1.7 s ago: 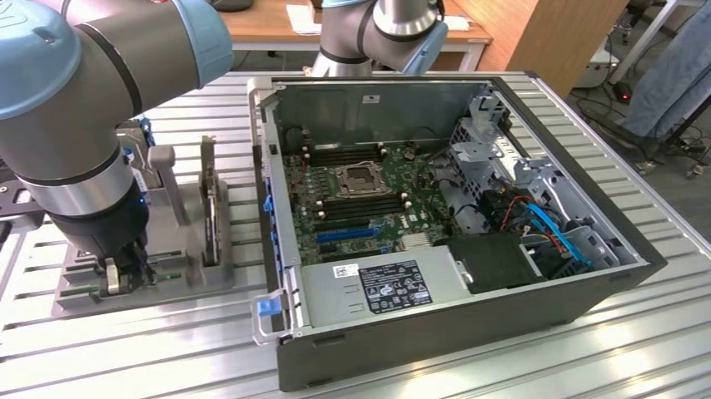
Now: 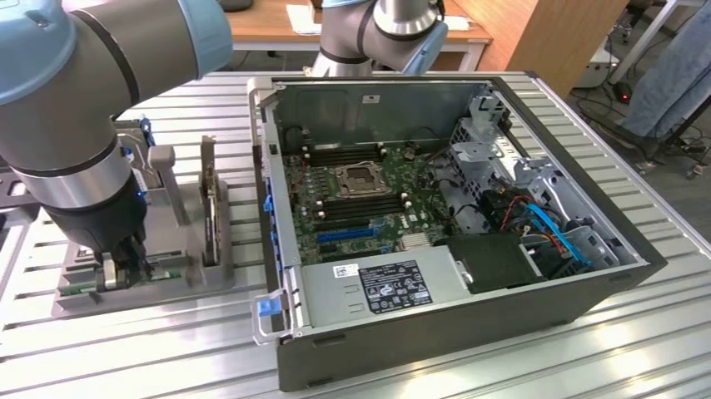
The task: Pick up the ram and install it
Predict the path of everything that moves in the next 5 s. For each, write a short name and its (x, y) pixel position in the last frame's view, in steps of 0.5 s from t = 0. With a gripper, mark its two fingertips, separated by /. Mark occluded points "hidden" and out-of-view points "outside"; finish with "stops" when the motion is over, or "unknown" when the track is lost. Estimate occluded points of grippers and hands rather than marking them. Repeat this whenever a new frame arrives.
green RAM stick: (120, 284) (119, 281) (117, 279) (115, 275) (113, 271) (111, 266) (101, 253) (91, 240) (81, 229) (71, 218) (63, 207)
gripper: (141, 270)/(141, 271) (140, 268)/(140, 269) (138, 266)/(138, 266) (136, 263)/(136, 263) (133, 259)/(132, 259) (129, 254)/(129, 254) (124, 248)/(124, 248) (119, 241)/(119, 241) (102, 218)/(102, 218) (95, 209)/(95, 209) (88, 199)/(88, 199)

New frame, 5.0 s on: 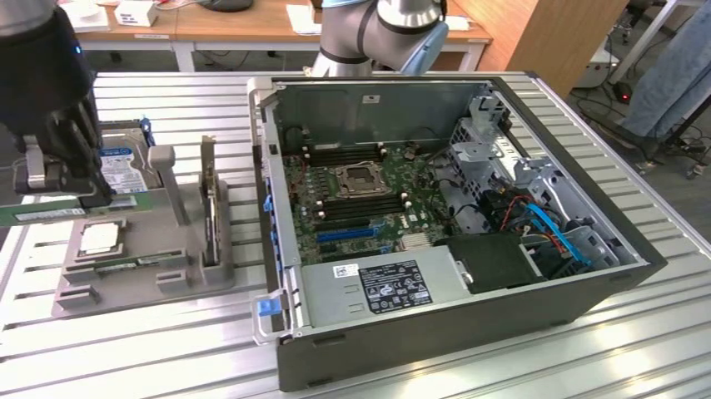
green RAM stick: (63, 207) (57, 198) (51, 189) (44, 182) (42, 177) (40, 173) (43, 170) (51, 170) (58, 170) (71, 169) (87, 168)
gripper: (88, 199)/(88, 199) (81, 190)/(81, 190) (75, 181)/(74, 182) (69, 174)/(68, 174) (64, 167)/(64, 168) (60, 163)/(60, 163) (60, 163)/(60, 163) (62, 163)/(62, 163) (71, 163)/(70, 163) (83, 163)/(82, 163) (96, 163)/(96, 163)

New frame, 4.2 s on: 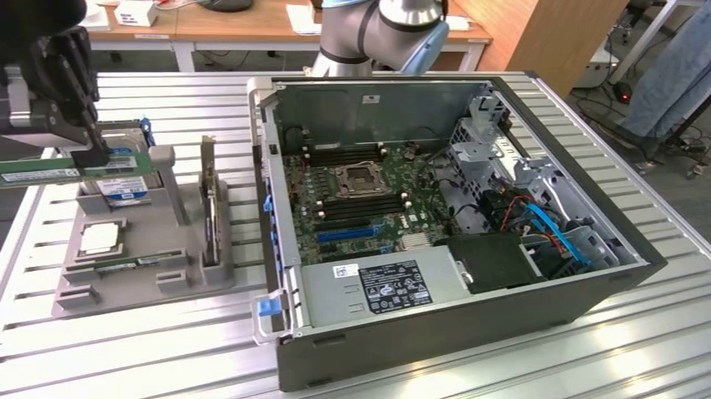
green RAM stick: (61, 170) (77, 168) (94, 167) (110, 166) (127, 165) (143, 164) (159, 163) (174, 162) (190, 161) (208, 160) (225, 159)
gripper: (75, 163)/(75, 163) (88, 163)/(88, 163) (102, 163)/(101, 163) (115, 163)/(115, 163) (129, 163)/(129, 163) (140, 163)/(140, 164) (154, 163)/(153, 164) (168, 163)/(167, 164) (183, 163)/(183, 164) (198, 163)/(198, 164) (215, 163)/(215, 164)

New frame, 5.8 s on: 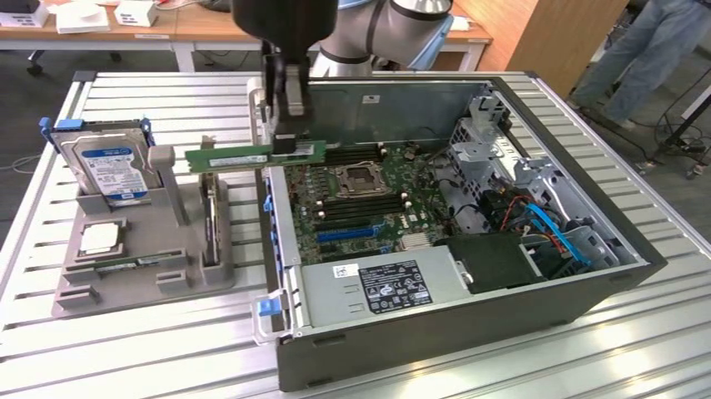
green RAM stick: (257, 156) (275, 155) (295, 153) (315, 152) (335, 151) (355, 149) (368, 147) (376, 145) (384, 143) (392, 141) (399, 140)
gripper: (244, 164)/(244, 164) (262, 164)/(262, 164) (283, 164)/(283, 164) (305, 164)/(305, 164) (327, 164)/(327, 164) (350, 164)/(350, 164) (373, 164)/(373, 164) (395, 164)/(395, 165) (402, 164)/(402, 165) (402, 162)/(402, 163) (401, 155)/(401, 155)

